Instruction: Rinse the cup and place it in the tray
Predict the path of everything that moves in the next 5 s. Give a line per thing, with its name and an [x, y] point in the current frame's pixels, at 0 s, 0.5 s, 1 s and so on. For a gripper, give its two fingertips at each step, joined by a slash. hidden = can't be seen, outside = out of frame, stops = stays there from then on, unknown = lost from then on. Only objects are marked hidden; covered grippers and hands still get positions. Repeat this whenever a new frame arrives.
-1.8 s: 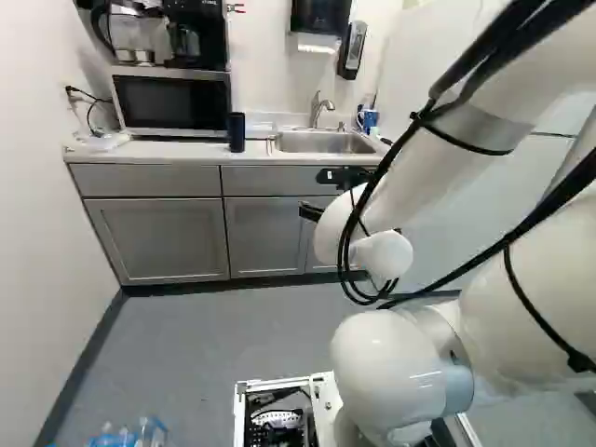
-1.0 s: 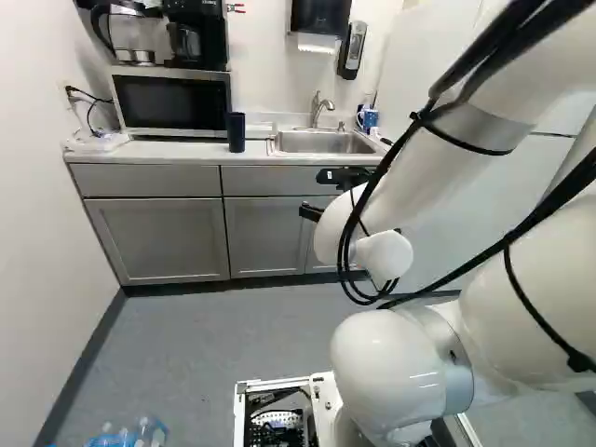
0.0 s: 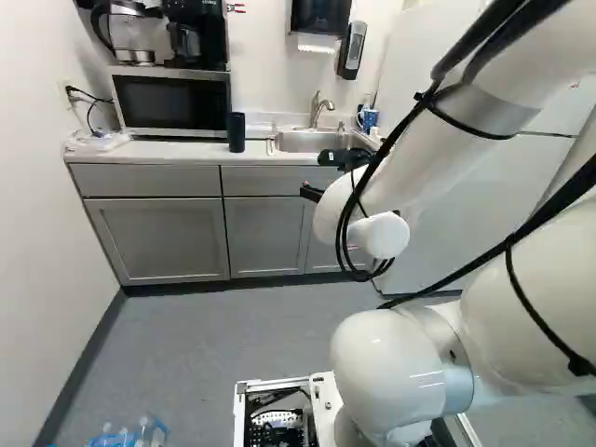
black two-finger gripper: [303, 189]/[362, 189] [303, 177]/[363, 178] [304, 165]/[363, 166] [304, 153]/[364, 154] [304, 143]/[365, 144] [304, 135]/[365, 136] [304, 127]/[366, 128] [304, 119]/[366, 120] [304, 112]/[366, 113] [304, 104]/[367, 105] [304, 91]/[369, 92]

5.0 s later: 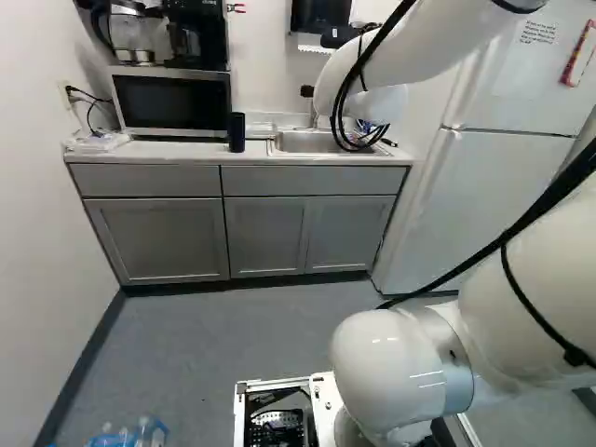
dark blue cup: [237, 132] [237, 132] [236, 133] [233, 134] [221, 138] [201, 142] [185, 146] [181, 148] [176, 151] [170, 154] [166, 156]

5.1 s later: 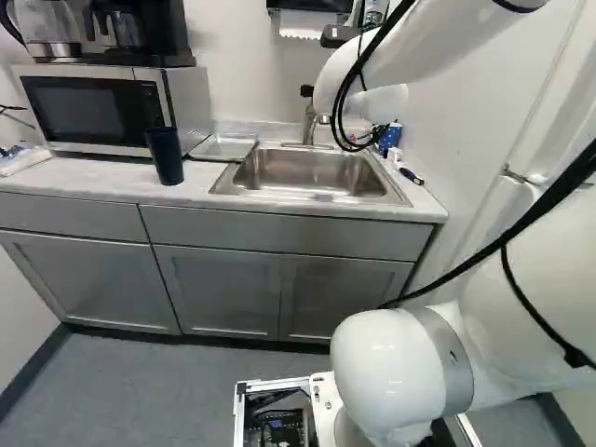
black two-finger gripper: [304, 91]/[369, 92] [304, 91]/[369, 92] [301, 90]/[361, 91] [293, 93]/[349, 94] [286, 96]/[338, 97] [281, 98]/[329, 99] [277, 100]/[322, 101] [275, 100]/[319, 100] [274, 97]/[318, 98] [274, 95]/[318, 96] [274, 92]/[318, 93]

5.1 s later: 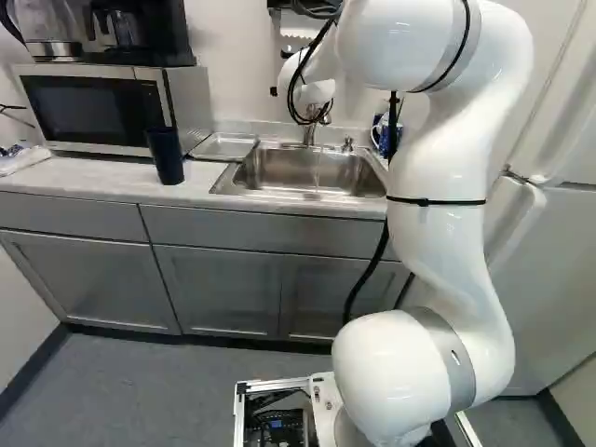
black two-finger gripper: [274, 91]/[318, 92] [274, 91]/[318, 92] [277, 92]/[322, 93] [282, 93]/[331, 94] [290, 97]/[343, 98] [297, 109]/[352, 111] [301, 132]/[358, 133] [302, 145]/[359, 148] [300, 147]/[356, 150] [287, 147]/[343, 150] [271, 147]/[327, 150]

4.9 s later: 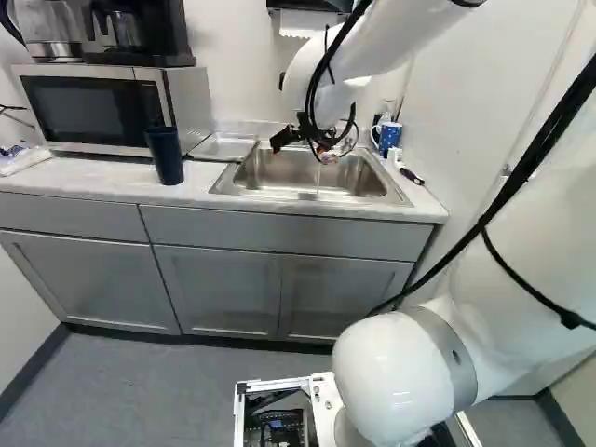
black two-finger gripper: [275, 147]/[331, 150] [258, 147]/[314, 150] [242, 148]/[298, 150] [225, 148]/[281, 150] [207, 149]/[264, 150] [192, 154]/[250, 154] [178, 160]/[236, 160] [163, 166]/[222, 165] [154, 164]/[213, 164] [145, 163]/[205, 162] [136, 158]/[197, 158]

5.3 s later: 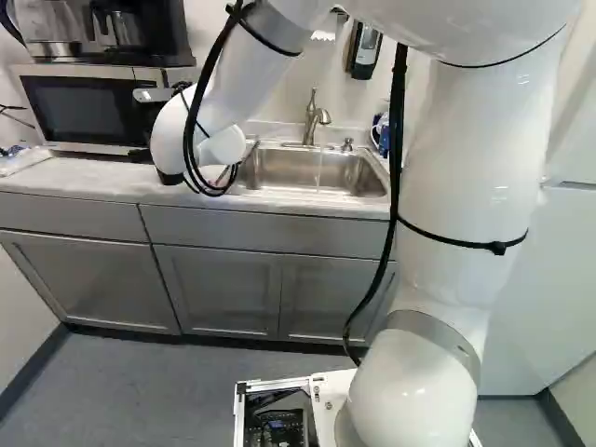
dark blue cup: [166, 156] [166, 156] [166, 156] [165, 155] [166, 151] [171, 145] [190, 137] [208, 135] [226, 135] [243, 134] [261, 134]
black two-finger gripper: [131, 155]/[192, 155] [128, 153]/[189, 153] [130, 159]/[190, 159] [140, 162]/[186, 162] [146, 158]/[185, 158] [151, 150]/[189, 150] [169, 140]/[208, 140] [188, 137]/[227, 137] [206, 135]/[245, 135] [224, 134]/[263, 134] [241, 133]/[281, 133]

